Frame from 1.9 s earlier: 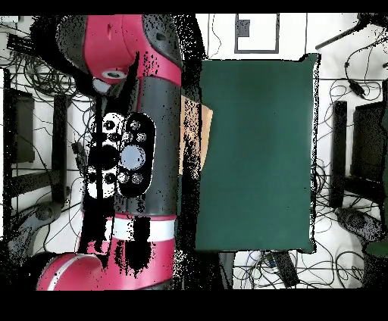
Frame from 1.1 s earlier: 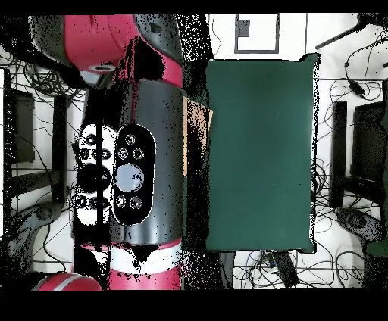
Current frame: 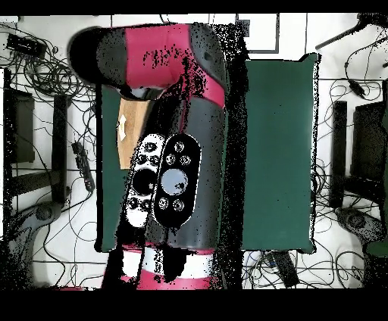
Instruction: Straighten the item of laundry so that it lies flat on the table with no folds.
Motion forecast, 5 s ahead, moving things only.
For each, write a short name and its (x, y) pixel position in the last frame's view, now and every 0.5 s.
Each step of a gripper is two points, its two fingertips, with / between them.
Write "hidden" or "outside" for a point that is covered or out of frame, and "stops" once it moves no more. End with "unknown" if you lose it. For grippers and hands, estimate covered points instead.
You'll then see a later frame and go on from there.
gripper: (179, 75)/(192, 84) (191, 89)/(203, 97) (192, 95)/(203, 103) (188, 100)/(200, 107) (188, 97)/(200, 104) (197, 103)/(208, 109) (202, 127)/(212, 132) (196, 137)/(206, 143) (197, 134)/(207, 140) (198, 126)/(208, 131) (199, 131)/(209, 136)

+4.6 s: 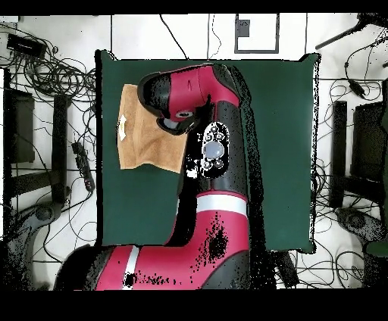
gripper: (200, 126)/(210, 131) (199, 136)/(209, 140) (199, 147)/(208, 151) (199, 150)/(208, 154) (199, 155)/(209, 159) (201, 161)/(210, 165) stops

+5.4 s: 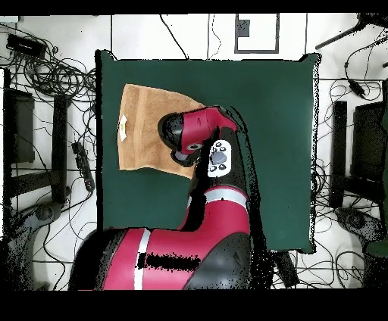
tan towel: (164, 133) (170, 136) (177, 139) (182, 141) (183, 141) (189, 144) (197, 147) (199, 148) (201, 149) stops
gripper: (204, 162)/(214, 166) (214, 164)/(223, 167) (223, 165)/(232, 168) (228, 166)/(237, 170) (229, 166)/(238, 170) (235, 168)/(244, 171) (245, 172)/(254, 175) (248, 172)/(257, 175) (249, 172)/(258, 175) (250, 175)/(260, 179) (257, 185)/(267, 190)

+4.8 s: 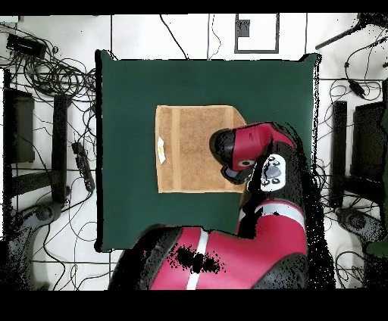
gripper: (256, 181)/(265, 186) (257, 190)/(268, 194) (242, 180)/(255, 184) (223, 161)/(234, 166) (201, 161)/(211, 167) (177, 166)/(186, 171) (163, 173)/(173, 177) (164, 179)/(174, 181) (169, 184)/(179, 186) (166, 186)/(176, 188) (157, 187)/(167, 190)

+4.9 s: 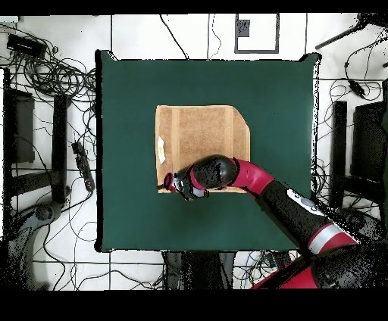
gripper: (164, 187)/(174, 189) (154, 187)/(164, 189) (148, 181)/(158, 184) (147, 179)/(157, 181) (155, 177)/(165, 177) stops

